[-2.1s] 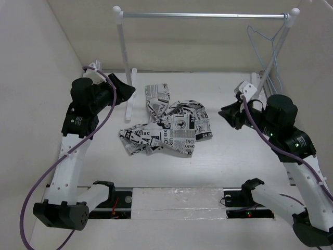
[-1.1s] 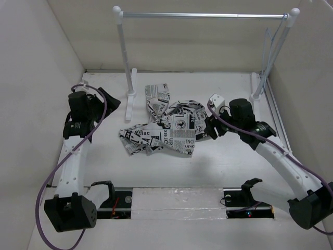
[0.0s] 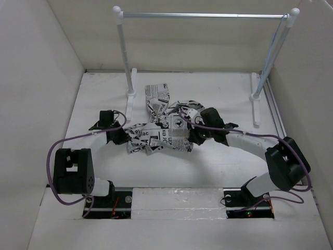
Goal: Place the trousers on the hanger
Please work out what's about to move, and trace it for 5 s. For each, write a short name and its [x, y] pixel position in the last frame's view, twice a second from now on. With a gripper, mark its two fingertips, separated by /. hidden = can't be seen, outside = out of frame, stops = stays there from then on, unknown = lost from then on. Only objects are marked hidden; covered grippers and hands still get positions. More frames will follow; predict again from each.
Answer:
newspaper-print trousers: [168, 124] [154, 121] [159, 130] [161, 131] [165, 124] [168, 123] [168, 126] [171, 126] [181, 127] [186, 137] [186, 145]
robot's left gripper: [129, 139]/[130, 138] [92, 81]/[94, 80] [90, 94]/[92, 93] [91, 92]/[93, 91] [87, 91]/[88, 90] [91, 104]/[92, 102] [98, 107]/[100, 106] [99, 103]/[100, 101] [112, 116]/[113, 115] [93, 131]/[108, 123] [106, 112]/[118, 106]
robot's right gripper: [188, 140]/[188, 140] [168, 123]/[168, 123] [190, 133]/[191, 132] [213, 153]/[221, 149] [219, 117]/[219, 117] [219, 136]/[219, 136] [208, 161]/[218, 157] [229, 134]/[229, 134] [268, 135]/[268, 135] [243, 154]/[258, 150] [241, 131]/[247, 130]

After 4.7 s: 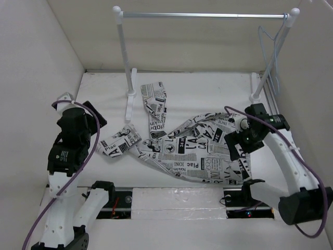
newspaper-print trousers: [186, 145] [186, 145] [186, 145] [186, 145] [185, 144] [186, 141] [188, 139] [188, 139] [188, 138] stops
robot's left gripper: [86, 124]/[101, 115] [126, 110]/[132, 107] [140, 105]/[150, 102] [145, 104]/[147, 103] [138, 91]/[140, 90] [99, 90]/[101, 89] [100, 117]/[110, 109] [102, 118]/[108, 108] [98, 114]/[98, 113] [89, 122]/[90, 120] [110, 112]/[115, 108]
robot's right gripper: [232, 159]/[247, 152] [240, 130]/[243, 130] [241, 133]/[251, 134] [240, 132]/[250, 134] [243, 132]/[243, 132] [255, 126]/[255, 126] [261, 124]/[261, 124] [257, 121]/[257, 121] [262, 122]/[262, 122] [266, 115]/[268, 116] [228, 112]/[228, 112]

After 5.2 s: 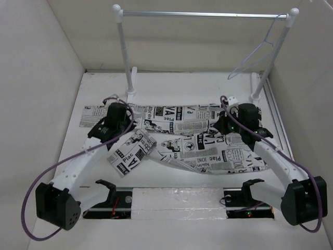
newspaper-print trousers: [190, 136] [190, 136] [190, 136] [190, 136] [190, 136] [190, 136] [190, 136] [190, 135] [191, 133] [184, 133] [182, 135]
robot's left gripper: [131, 124]/[132, 123] [142, 158]/[149, 154] [137, 167]/[139, 161] [134, 176]/[139, 166] [135, 172]/[139, 164] [133, 174]/[137, 163] [134, 163]/[134, 160] [114, 144]/[114, 142] [88, 116]/[88, 115] [74, 118]/[76, 114] [80, 124]/[87, 111]
robot's right gripper: [213, 125]/[213, 125] [196, 142]/[199, 139] [193, 154]/[196, 147] [191, 156]/[192, 148] [190, 158]/[192, 150] [191, 159]/[192, 151] [191, 158]/[192, 150] [193, 156]/[195, 148] [213, 140]/[213, 140] [202, 146]/[206, 140] [176, 148]/[176, 148]

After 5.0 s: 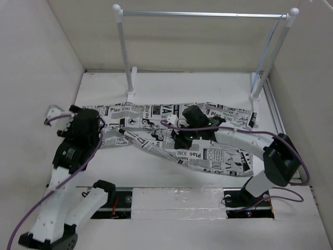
newspaper-print trousers: [182, 135] [182, 135] [182, 135] [182, 136] [182, 137] [182, 137] [182, 137] [183, 136] [193, 133] [199, 132] [199, 132]
robot's left gripper: [80, 124]/[88, 111] [104, 132]/[112, 121] [114, 128]/[115, 127] [108, 136]/[109, 134] [98, 147]/[103, 137] [121, 119]/[130, 113] [158, 129]/[168, 129] [156, 131]/[166, 130] [142, 124]/[155, 121] [100, 126]/[108, 118] [96, 108]/[105, 100]
robot's right gripper: [176, 148]/[176, 148] [176, 154]/[177, 147] [177, 153]/[179, 146] [183, 150]/[185, 143] [206, 144]/[211, 138] [237, 126]/[247, 126] [247, 130]/[258, 134] [248, 128]/[248, 128] [268, 106]/[278, 110] [190, 129]/[190, 129] [136, 155]/[140, 146]

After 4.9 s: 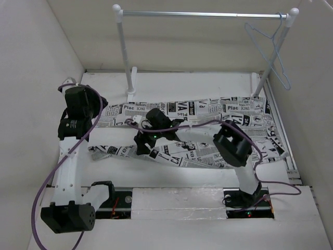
robot's left gripper: [96, 107]/[104, 99] [96, 113]/[105, 106] [94, 126]/[103, 118] [97, 129]/[105, 121] [100, 131]/[108, 124] [108, 130]/[114, 126] [119, 123]/[125, 120] [116, 116]/[122, 114] [116, 117]/[119, 115] [114, 121]/[115, 120] [95, 126]/[96, 125]
robot's right gripper: [137, 154]/[141, 145] [134, 161]/[134, 161] [146, 189]/[144, 178] [144, 160]/[144, 153] [148, 150]/[148, 150] [150, 133]/[153, 127] [158, 137]/[158, 137] [164, 150]/[164, 148] [169, 149]/[169, 147] [171, 147]/[172, 145] [187, 148]/[189, 144]

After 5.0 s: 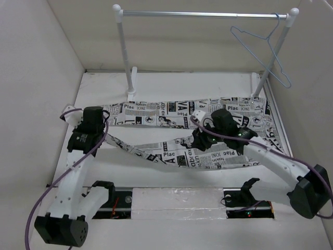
newspaper-print trousers: [200, 132] [198, 131] [195, 131] [194, 132] [195, 132] [196, 130] [190, 121] [195, 115] [193, 113] stops
robot's left gripper: [93, 128]/[94, 126] [81, 117]/[82, 115] [97, 126]/[98, 125] [101, 126]/[103, 125] [97, 125]/[99, 124] [86, 120]/[87, 119] [89, 117]/[90, 115] [85, 109]/[86, 108] [95, 96]/[96, 95] [88, 112]/[99, 104] [100, 129]/[109, 118]
robot's right gripper: [191, 146]/[195, 140] [229, 142]/[231, 141] [258, 146]/[265, 148] [280, 159]/[288, 166] [272, 158]/[278, 164] [281, 151]/[281, 151] [282, 111]/[282, 111] [277, 99]/[277, 99] [271, 94]/[272, 95] [269, 95]/[276, 97] [246, 123]/[254, 128]

